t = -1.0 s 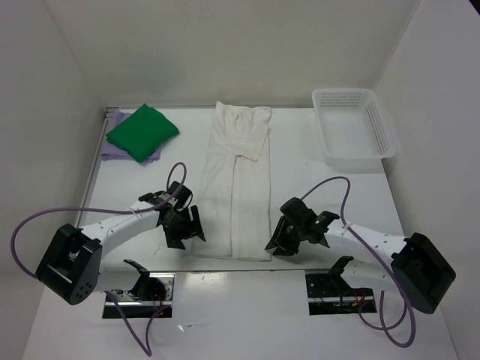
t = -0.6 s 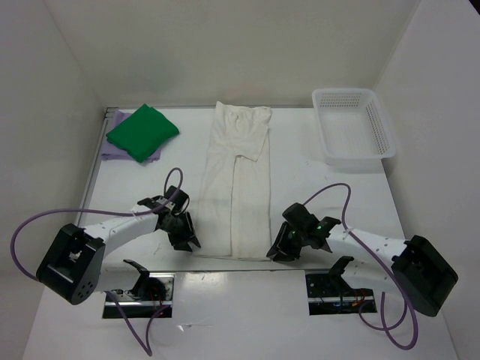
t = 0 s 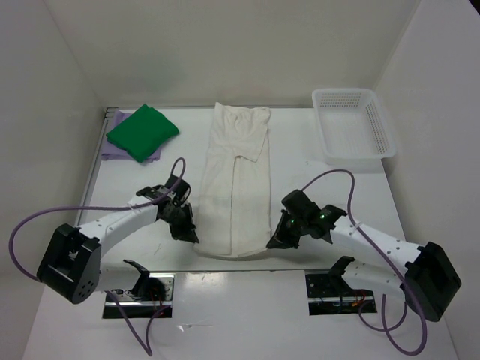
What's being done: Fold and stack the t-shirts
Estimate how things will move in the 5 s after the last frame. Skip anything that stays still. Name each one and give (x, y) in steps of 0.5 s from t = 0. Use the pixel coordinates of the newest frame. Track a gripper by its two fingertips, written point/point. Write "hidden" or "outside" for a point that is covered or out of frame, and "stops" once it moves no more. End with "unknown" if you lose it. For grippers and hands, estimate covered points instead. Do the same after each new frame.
white t-shirt: (237, 183) (238, 160) (238, 153) (239, 153) (240, 154) (237, 168) (237, 170) (239, 173) (245, 185) (247, 187) (248, 188)
robot's left gripper: (197, 241)/(197, 241) (201, 177)/(201, 177) (205, 156)/(207, 155) (201, 166)/(213, 161) (213, 191)/(220, 188) (197, 205)/(207, 199) (195, 220)/(203, 215) (201, 216)/(201, 216) (198, 219)/(198, 219) (199, 237)/(207, 233) (204, 229)/(204, 229)
robot's right gripper: (268, 245)/(268, 245) (274, 176)/(274, 176) (273, 156)/(273, 156) (274, 159)/(274, 159) (262, 191)/(262, 191) (262, 203)/(268, 206) (269, 215)/(275, 218) (270, 216)/(270, 216) (271, 234)/(271, 234) (272, 237)/(272, 237) (273, 238)/(273, 238)

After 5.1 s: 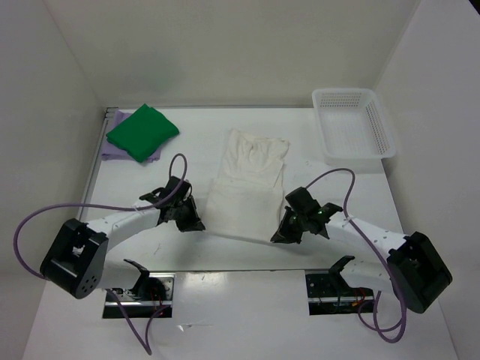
white t-shirt: (248, 188) (251, 171) (254, 154) (254, 150) (254, 152) (244, 177) (241, 177) (247, 166) (224, 142) (170, 124) (155, 127)
robot's left gripper: (203, 228)/(203, 228) (212, 177)/(212, 177) (226, 128)/(226, 128) (213, 126)/(228, 120) (236, 167)/(244, 164) (224, 200)/(238, 192) (205, 197)/(218, 188) (225, 177)/(227, 177) (212, 143)/(213, 143) (122, 124)/(125, 121) (106, 171)/(114, 149)
robot's right gripper: (272, 240)/(272, 240) (282, 190)/(282, 190) (289, 140)/(289, 140) (284, 127)/(288, 129) (273, 160)/(273, 160) (269, 182)/(269, 182) (268, 171)/(275, 174) (271, 169)/(278, 173) (281, 168)/(288, 173) (278, 171)/(286, 176) (272, 175)/(290, 185)

